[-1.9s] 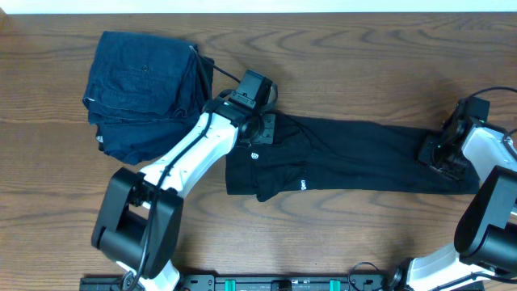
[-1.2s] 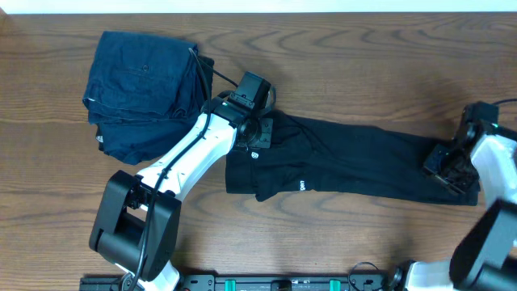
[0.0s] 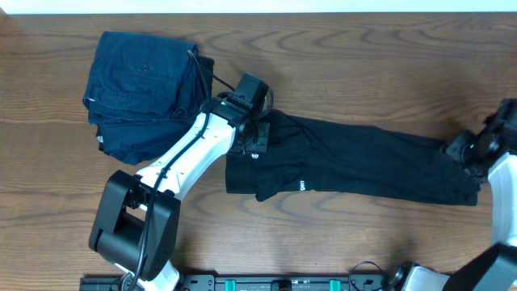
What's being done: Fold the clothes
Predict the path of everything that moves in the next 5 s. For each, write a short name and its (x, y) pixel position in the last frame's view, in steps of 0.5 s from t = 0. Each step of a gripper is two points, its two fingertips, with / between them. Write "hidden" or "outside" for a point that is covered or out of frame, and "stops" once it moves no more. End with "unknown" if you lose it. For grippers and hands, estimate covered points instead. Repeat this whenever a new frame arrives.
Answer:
black garment: (343, 160) (343, 160) (343, 159) (343, 158) (343, 158) (344, 157) (343, 157) (340, 156) (327, 155) (312, 155) (311, 155)
robot's left gripper: (255, 144)/(256, 144) (255, 144)/(256, 144) (255, 144)/(256, 144) (254, 144)/(256, 144) (254, 144)/(256, 145) (254, 145)/(256, 145) (229, 141)/(229, 141) (201, 131)/(202, 131) (200, 135)/(201, 134) stops
robot's right gripper: (448, 145)/(470, 162) (455, 165)/(475, 183) (461, 166)/(472, 176) (451, 155)/(471, 169) (453, 150)/(477, 166) (456, 157)/(473, 168) (468, 163)/(468, 163) (453, 138)/(453, 139) (387, 126)/(387, 126) (331, 138)/(332, 138) (304, 137)/(323, 140)

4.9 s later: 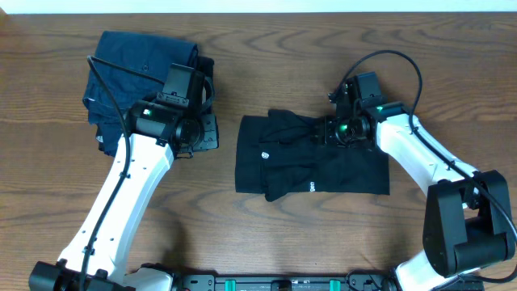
black garment: (311, 155) (311, 155) (311, 155) (311, 155) (311, 155) (311, 155) (311, 155) (311, 156) (347, 152) (367, 148) (348, 149)
robot's left gripper: (200, 136)/(201, 136) (200, 137)/(201, 136) (200, 139)/(202, 138) (200, 138)/(202, 138) (201, 140)/(202, 140) (231, 141)/(232, 141) (237, 144)/(238, 144) (239, 142)/(240, 142) stops
robot's right gripper: (309, 137)/(326, 139) (340, 134)/(352, 137) (340, 155)/(348, 156) (306, 166)/(316, 166) (361, 142)/(375, 145) (392, 135)/(413, 141) (379, 147)/(396, 153) (378, 152)/(384, 155) (423, 136)/(423, 136) (432, 114)/(432, 114) (361, 114)/(361, 114)

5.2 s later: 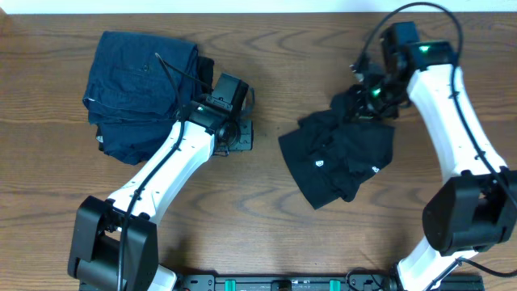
black garment: (338, 151) (336, 154) (335, 157) (334, 158) (333, 160) (330, 161) stops
robot's left gripper: (236, 139)/(238, 139) (250, 147)/(250, 147) (281, 150)/(282, 150) (290, 163)/(290, 163) (290, 163)/(291, 163) (290, 163)/(291, 163) (290, 162)/(290, 162) (280, 143)/(281, 143) (299, 135)/(301, 136) (304, 139)/(305, 140) (291, 130)/(292, 130)
robot's right gripper: (345, 120)/(345, 120) (326, 138)/(326, 138) (325, 137)/(325, 137) (325, 137)/(325, 137) (316, 140)/(316, 140) (306, 155)/(306, 155) (291, 165)/(303, 162) (316, 146)/(322, 146) (333, 160)/(333, 160) (331, 186)/(331, 186) (332, 191)/(332, 191)

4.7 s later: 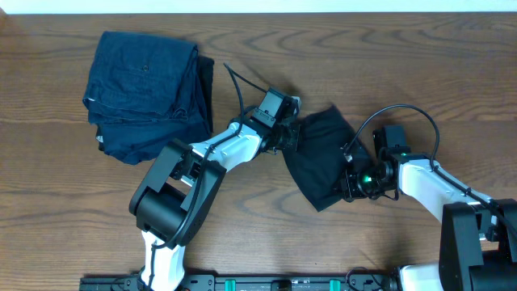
robot's left gripper: (296, 136)/(296, 137) (294, 108)/(297, 108) (324, 114)/(327, 115) (331, 133)/(334, 134) (332, 129)/(335, 130) (353, 133)/(357, 135) (354, 179)/(358, 180) (362, 170)/(364, 172) (327, 116)/(330, 117) (320, 127)/(323, 127) (295, 129)/(298, 130)
robot's right gripper: (333, 190)/(333, 190) (328, 184)/(329, 184) (370, 162)/(370, 162) (367, 181)/(367, 181) (368, 184)/(368, 184) (393, 176)/(394, 176) (399, 176)/(403, 178) (389, 172)/(414, 183) (383, 172)/(419, 186) stops

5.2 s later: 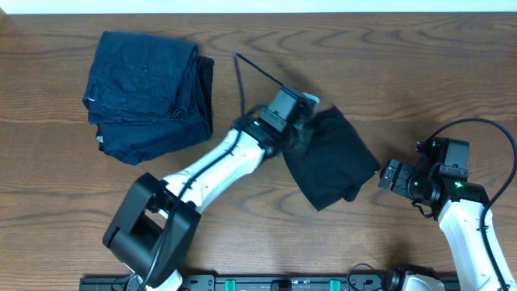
black garment: (329, 158) (329, 158) (329, 158) (329, 158) (325, 149) (316, 136) (304, 125) (296, 119) (296, 122) (297, 127) (297, 128)
robot's left gripper: (305, 136)/(308, 138) (305, 148)/(307, 150) (324, 144)/(327, 146) (345, 163)/(347, 166) (347, 161)/(349, 163) (315, 116)/(318, 116) (302, 90)/(306, 91) (247, 89)/(251, 89) (255, 115)/(259, 116) (243, 129)/(260, 131) (236, 100)/(268, 103)

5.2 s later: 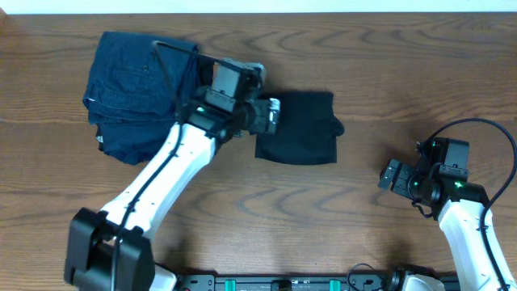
black garment: (297, 128) (297, 128) (297, 128) (288, 120) (278, 112) (262, 102) (219, 89) (176, 76) (141, 66) (141, 70) (140, 74)
robot's left gripper: (245, 108)/(280, 113) (250, 124)/(284, 131) (254, 128)/(283, 133) (268, 131)/(270, 131) (263, 125)/(265, 125) (257, 95)/(259, 96) (205, 69)/(207, 69) (146, 54)/(149, 54) (115, 66)/(117, 66) (66, 87)/(103, 77) (89, 54)/(90, 54)

